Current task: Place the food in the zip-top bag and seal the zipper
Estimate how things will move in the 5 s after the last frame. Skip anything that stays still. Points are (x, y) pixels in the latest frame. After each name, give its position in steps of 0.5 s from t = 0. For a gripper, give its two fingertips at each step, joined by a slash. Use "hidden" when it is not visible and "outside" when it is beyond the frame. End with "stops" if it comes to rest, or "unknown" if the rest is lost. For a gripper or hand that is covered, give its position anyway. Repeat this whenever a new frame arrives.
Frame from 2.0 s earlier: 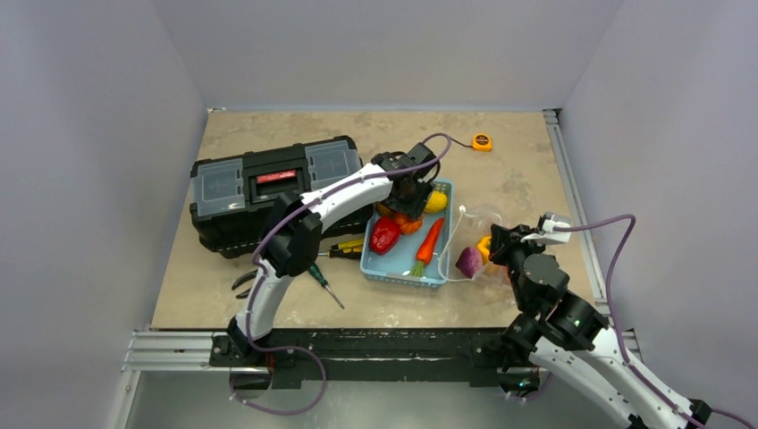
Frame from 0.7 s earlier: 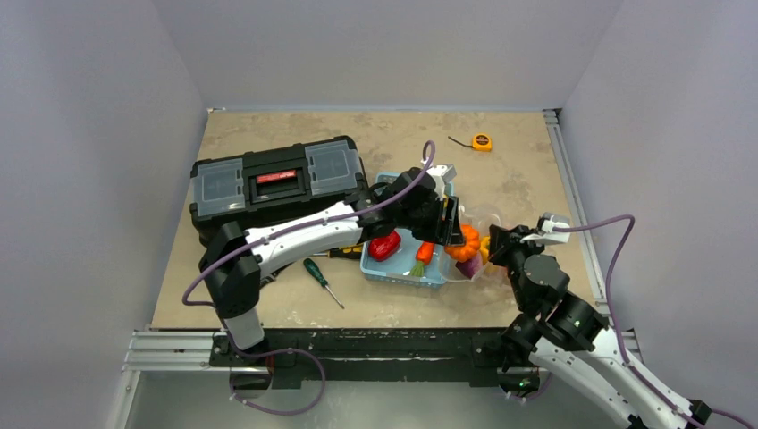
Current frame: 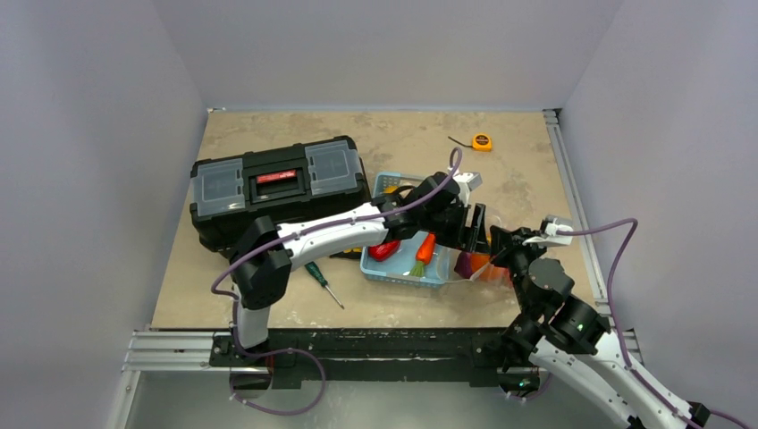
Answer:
robot's left gripper: (467, 245)/(488, 251) (465, 246)/(487, 253) (433, 233)/(457, 241) (393, 214)/(419, 222) (400, 196)/(425, 204) (395, 183)/(419, 189) (396, 187)/(413, 190) (403, 192)/(415, 194) (412, 210)/(423, 212) (449, 240)/(460, 245) (461, 229)/(481, 238)

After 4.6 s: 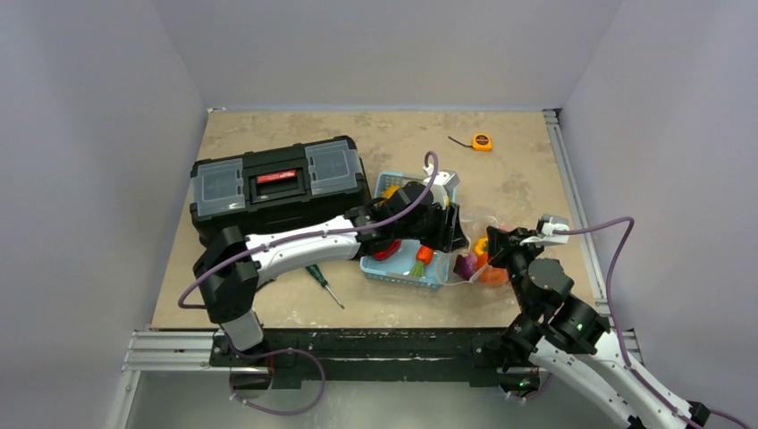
red bell pepper: (385, 244) (385, 244) (385, 244) (385, 244) (385, 244) (385, 245) (385, 245) (395, 241) (421, 227) (440, 225) (449, 238)
light blue plastic basket: (409, 230) (409, 230) (409, 230) (409, 230) (409, 230) (409, 230) (409, 230) (409, 230) (411, 226) (418, 220) (419, 216)
oblong yellow vegetable: (429, 201) (429, 201) (429, 201) (429, 201) (429, 201) (429, 201) (429, 201) (429, 201) (433, 196) (437, 189) (438, 187)
robot's left gripper: (454, 238)/(467, 243) (458, 230)/(479, 239) (431, 222)/(452, 231) (394, 224)/(419, 233) (385, 224)/(410, 239) (377, 228)/(398, 247) (377, 230)/(398, 248) (384, 234)/(403, 251) (414, 216)/(433, 227) (419, 205)/(439, 210) (416, 207)/(436, 213)

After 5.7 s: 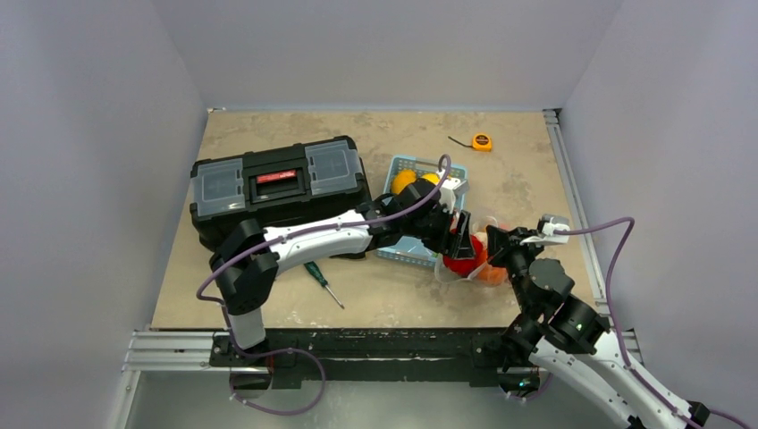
small orange pumpkin: (493, 271) (493, 271) (493, 271) (493, 271) (497, 267) (490, 264) (458, 265) (425, 267) (405, 266) (409, 264) (415, 265)
red bell pepper: (463, 257) (460, 265) (458, 267) (458, 267) (464, 266) (465, 264) (450, 265) (434, 265) (415, 270) (398, 278) (404, 273)
white garlic bulb: (480, 239) (480, 239) (479, 240) (478, 241) (481, 238) (484, 235) hidden hidden hidden (382, 255) (386, 254)
clear zip-top bag with white dots: (476, 251) (476, 252) (476, 252) (476, 252) (479, 250) (471, 250) (437, 259) (404, 268) (385, 270) (388, 263) (392, 259)
yellow bell pepper: hidden hidden (486, 250) (486, 250) (489, 248) (476, 251) (430, 267) (384, 283) (365, 283) (378, 266) (383, 264)
robot's left gripper: (454, 245)/(473, 254) (458, 234)/(482, 245) (432, 239)/(453, 249) (441, 240)/(453, 246) (451, 250)/(452, 251) (467, 235)/(467, 235) (426, 211)/(427, 211) (399, 254)/(399, 254) (382, 274)/(383, 274) (373, 274)/(374, 273) (378, 268)/(378, 268)
robot's right gripper: (488, 225)/(489, 226) (488, 225)/(489, 226) (488, 225)/(489, 226) (487, 226)/(489, 226) (485, 226)/(487, 227) (500, 205)/(502, 205) (475, 191)/(477, 190) (416, 217)/(417, 216) (390, 228)/(391, 227) (377, 232)/(387, 223) (420, 255)/(444, 232)

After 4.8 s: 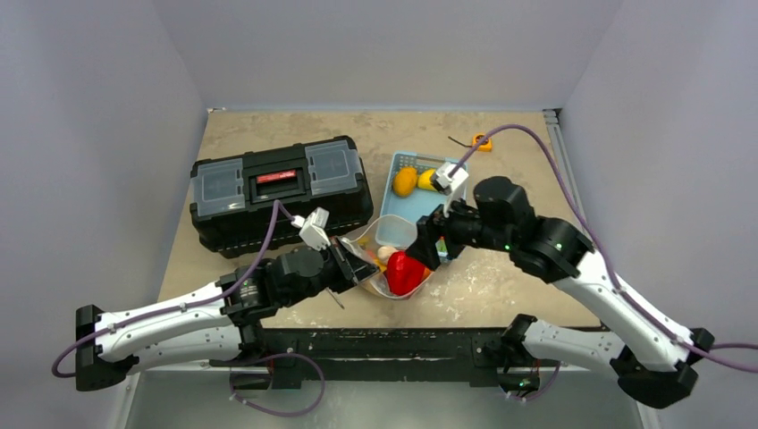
small orange pumpkin: (416, 265) (412, 263) (428, 267) (393, 267) (409, 265) (408, 263) (409, 261) (412, 261) (415, 263) stops
red bell pepper: (404, 273) (405, 275) (399, 257) (359, 256) (363, 261) (365, 261) (366, 260) (368, 262) (371, 266) (373, 269) (375, 272)
clear zip-top bag with white dots: (392, 258) (392, 260) (399, 260) (376, 266) (387, 262) (391, 264) (393, 264) (395, 265) stops
purple onion: hidden hidden (406, 283) (372, 288) (389, 283) (391, 281) (393, 281) (397, 282) (402, 283) stops
yellow bell pepper: (383, 264) (384, 264) hidden (356, 286) (381, 271) (381, 271) (383, 270) (386, 270) (389, 273) stops
robot's left gripper: (377, 267)/(378, 267) (378, 268)/(378, 267) (368, 265)/(369, 265) (357, 268)/(357, 267) (359, 271)/(361, 271) (335, 250)/(361, 267) (322, 256)/(344, 289) (331, 240)/(350, 272) (352, 250)/(357, 275) (353, 257)/(354, 262) (351, 258)/(352, 259)
robot's right gripper: (407, 251)/(428, 228) (426, 270)/(445, 257) (431, 247)/(433, 246) (421, 256)/(422, 255) (423, 259)/(425, 258) (431, 254)/(433, 253) (439, 251)/(440, 250) (443, 250)/(445, 249) (447, 251)/(449, 250) (444, 248)/(451, 245) (401, 218)/(428, 193)

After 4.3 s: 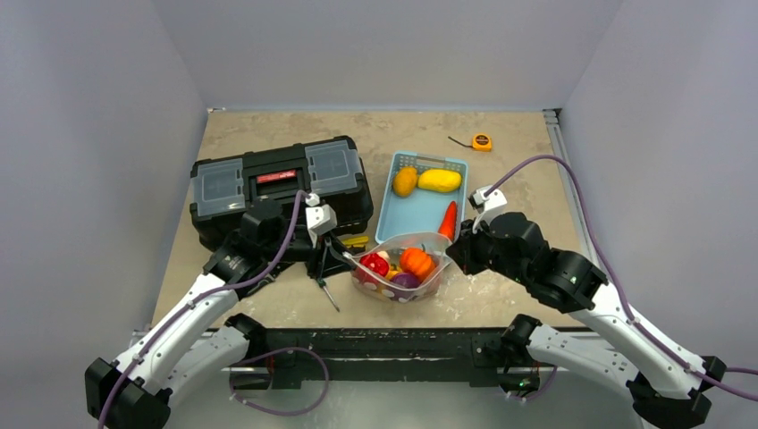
yellow bell pepper: (391, 274) (391, 274) (391, 276) (384, 281) (382, 282) (384, 279) (384, 279) (382, 280) stops
robot's right gripper: (448, 249)/(450, 248) (423, 219)/(450, 204) (337, 281)/(348, 239) (344, 273)/(349, 242) (352, 258)/(352, 256) (358, 253)/(358, 251) (356, 259)/(356, 256) (345, 261)/(348, 246) (345, 255)/(348, 243) (343, 259)/(347, 243) (343, 253)/(344, 247)

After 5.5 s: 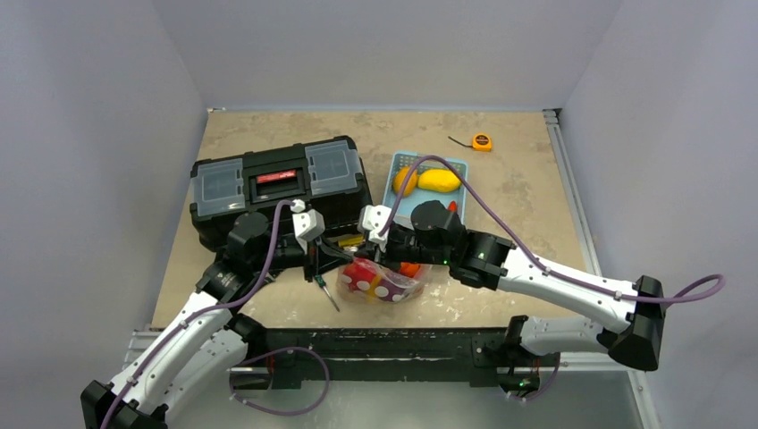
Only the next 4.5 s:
red bell pepper: (359, 275) (358, 275) (357, 276) (353, 279) (349, 282) (348, 285) (347, 287) stops
clear zip-top bag with white dots: (384, 275) (384, 275) (383, 276) (379, 279) (374, 281) (373, 282) stops
robot's left gripper: (352, 257)/(352, 258) (352, 259)/(352, 260) (351, 260)/(351, 261) (343, 257)/(343, 258) (347, 256)/(350, 268) (353, 258)/(353, 261) (349, 263)/(350, 264) (349, 265)/(350, 266) (350, 262)/(351, 270) (349, 265)/(350, 274)
robot's right gripper: (357, 251)/(357, 248) (354, 269)/(359, 240) (355, 272)/(358, 239) (355, 268)/(357, 243) (356, 261)/(357, 259) (358, 267)/(359, 264) (345, 274)/(347, 257) (341, 266)/(341, 263) stops

